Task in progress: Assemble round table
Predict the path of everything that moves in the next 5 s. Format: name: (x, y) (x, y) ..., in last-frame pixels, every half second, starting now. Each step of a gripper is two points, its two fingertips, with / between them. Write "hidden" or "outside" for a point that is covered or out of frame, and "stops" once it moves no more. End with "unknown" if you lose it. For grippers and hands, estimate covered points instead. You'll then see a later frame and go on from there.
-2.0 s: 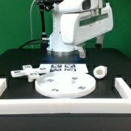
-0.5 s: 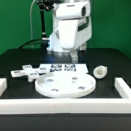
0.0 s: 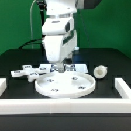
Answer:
white round tabletop: (65, 85) (65, 85) (65, 85) (66, 84) (66, 84) (84, 87) (86, 89) stops
gripper: (62, 72)/(68, 65) (61, 80)/(67, 72) (61, 86)/(67, 77) (62, 84)/(66, 79) (63, 84)/(66, 79) (80, 87)/(83, 81) (83, 90)/(86, 85) (83, 92)/(86, 85) (81, 85)/(86, 77) (77, 67)/(87, 63) (77, 67)/(88, 63)

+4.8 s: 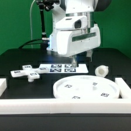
gripper: (77, 67)/(87, 63) (76, 66)/(93, 62) (78, 65)/(97, 63) (81, 64)/(98, 64) (87, 64)/(102, 65) (89, 66)/(107, 67) (91, 68)/(109, 69) (90, 68)/(108, 69) (93, 70)/(111, 71) (93, 72)/(110, 73) (96, 73)/(107, 74)

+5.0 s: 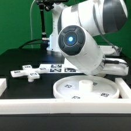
white cylindrical table leg: (101, 71) (100, 62) (100, 56) (100, 54) (99, 53) (97, 56) (92, 58) (86, 59) (86, 61) (87, 65) (86, 69)
gripper: (96, 73)/(107, 74) (96, 70)/(107, 70) (95, 55)/(107, 54) (93, 56)/(106, 54) (92, 53)/(106, 51) (89, 50)/(103, 47) (86, 51)/(101, 49) (77, 52)/(91, 51) (81, 55)/(95, 53) (79, 58)/(94, 56) (79, 62)/(93, 61)

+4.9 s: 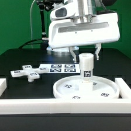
white cylindrical table leg: (86, 68) (85, 71) (85, 73) (84, 73) (84, 73) (84, 73) (84, 73) (85, 73) (86, 73) (86, 73) (88, 73)
gripper: (79, 61)/(93, 60) (79, 65)/(93, 63) (78, 66)/(92, 65) (74, 62)/(96, 60) (74, 58)/(97, 55) (75, 62)/(97, 59) (75, 66)/(97, 62) (78, 67)/(93, 64) (79, 67)/(93, 64) (79, 66)/(93, 65) (82, 64)/(93, 66)

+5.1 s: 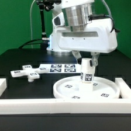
gripper: (82, 64)/(92, 66) (85, 64)/(90, 67) (87, 64)/(84, 68) (89, 62)/(86, 68) (88, 62)/(91, 67) (81, 62)/(98, 64) (79, 63)/(101, 62) (77, 65)/(99, 61) (78, 67)/(96, 61) (82, 68)/(91, 62) (83, 69)/(86, 62)

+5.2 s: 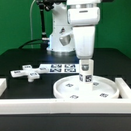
gripper: (85, 69)/(85, 63) (88, 73)/(82, 66) (86, 72)/(83, 67) (83, 72)/(83, 67) (80, 72)/(88, 68) (79, 71)/(90, 68) (79, 70)/(93, 69) (82, 68)/(94, 70) (85, 68)/(93, 71) (88, 68)/(91, 71) (90, 66)/(93, 72)

